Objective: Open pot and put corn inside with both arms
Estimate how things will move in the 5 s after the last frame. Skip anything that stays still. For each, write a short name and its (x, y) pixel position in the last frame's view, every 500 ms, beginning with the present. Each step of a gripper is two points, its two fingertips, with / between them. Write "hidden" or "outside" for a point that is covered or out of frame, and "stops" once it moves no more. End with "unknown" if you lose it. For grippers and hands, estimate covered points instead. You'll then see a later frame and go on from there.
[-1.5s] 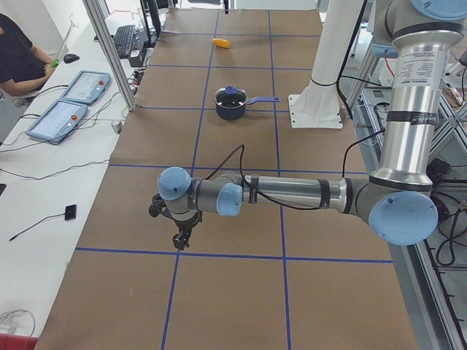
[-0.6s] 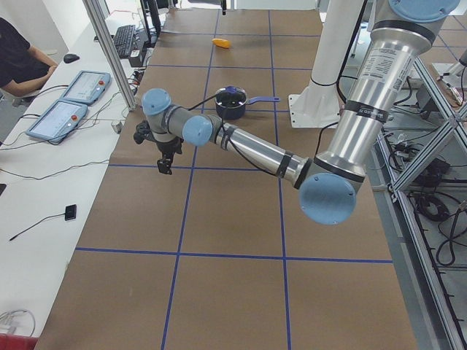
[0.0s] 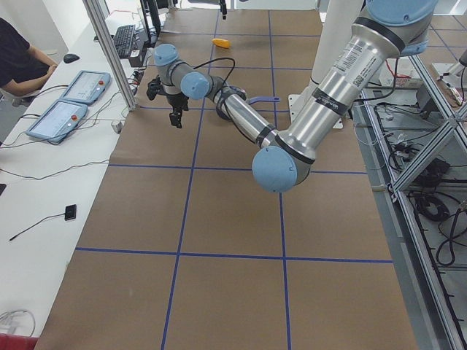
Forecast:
robot's left gripper: (180, 128)/(186, 112) (201, 105)/(205, 92) (210, 91)/(214, 79) (215, 86)/(218, 74) (216, 86)/(219, 75) (216, 86)/(220, 75) (216, 86)/(220, 75) (216, 87)/(220, 75) (216, 87)/(220, 76) (216, 88)/(220, 76) (220, 89)/(224, 78)
robot's right gripper: (225, 20)/(222, 13) (226, 23)/(224, 16) (224, 27)/(223, 19) (220, 34)/(221, 27) (219, 39)/(220, 32) (220, 42)/(221, 35) (221, 45)/(222, 37) (222, 46)/(223, 38) (222, 46)/(223, 41) (220, 46)/(220, 43) (216, 45)/(216, 42)

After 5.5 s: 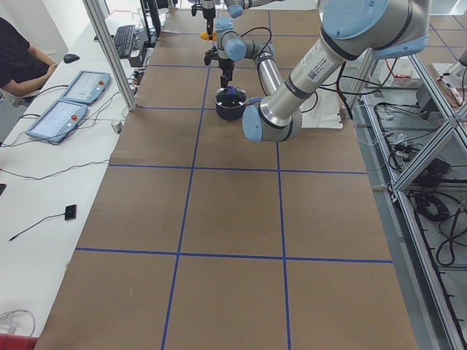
glass lid with blue knob: (231, 96) (231, 96) (231, 96) (229, 97) (221, 103) (212, 109) (206, 118) (205, 139) (203, 161) (203, 176) (205, 179)
yellow corn cob: (209, 36) (208, 37) (208, 37) (207, 37) hidden hidden hidden hidden hidden (231, 108) (231, 108)
robot's left gripper: (225, 92)/(230, 82) (228, 95)/(233, 85) (228, 97)/(233, 87) (229, 97)/(233, 88) (228, 95)/(232, 87) (217, 98)/(222, 90) (201, 117)/(207, 109) (192, 135)/(200, 126) (196, 162)/(204, 153) (199, 179)/(208, 170) (202, 183)/(210, 173)
robot's right gripper: (211, 40)/(212, 37) (209, 39)/(210, 36) (209, 40)/(210, 37) (209, 41)/(210, 38) (212, 49)/(213, 46) (218, 66)/(220, 63) (228, 82)/(229, 79) (228, 96)/(228, 93) (229, 94)/(229, 88) (226, 85)/(226, 80) (224, 82)/(224, 77)

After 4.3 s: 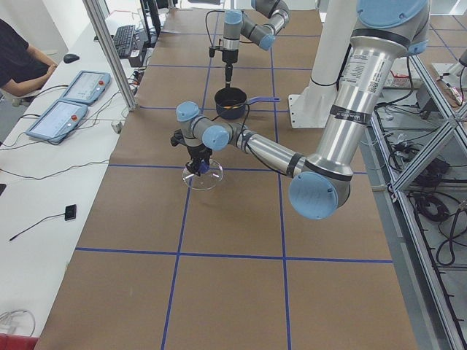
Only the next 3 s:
glass lid with blue knob: (203, 174) (204, 177) (205, 180) stops
robot's left gripper: (199, 174)/(207, 165) (200, 183)/(208, 173) (199, 182)/(209, 169) (174, 183)/(185, 166) (166, 210)/(180, 191) (179, 233)/(192, 212) (182, 237)/(195, 215)
robot's right gripper: (227, 89)/(228, 83) (224, 83)/(225, 77) (222, 79)/(222, 74) (209, 66)/(211, 61) (203, 50)/(205, 43) (212, 31)/(212, 23) (217, 15)/(217, 9)

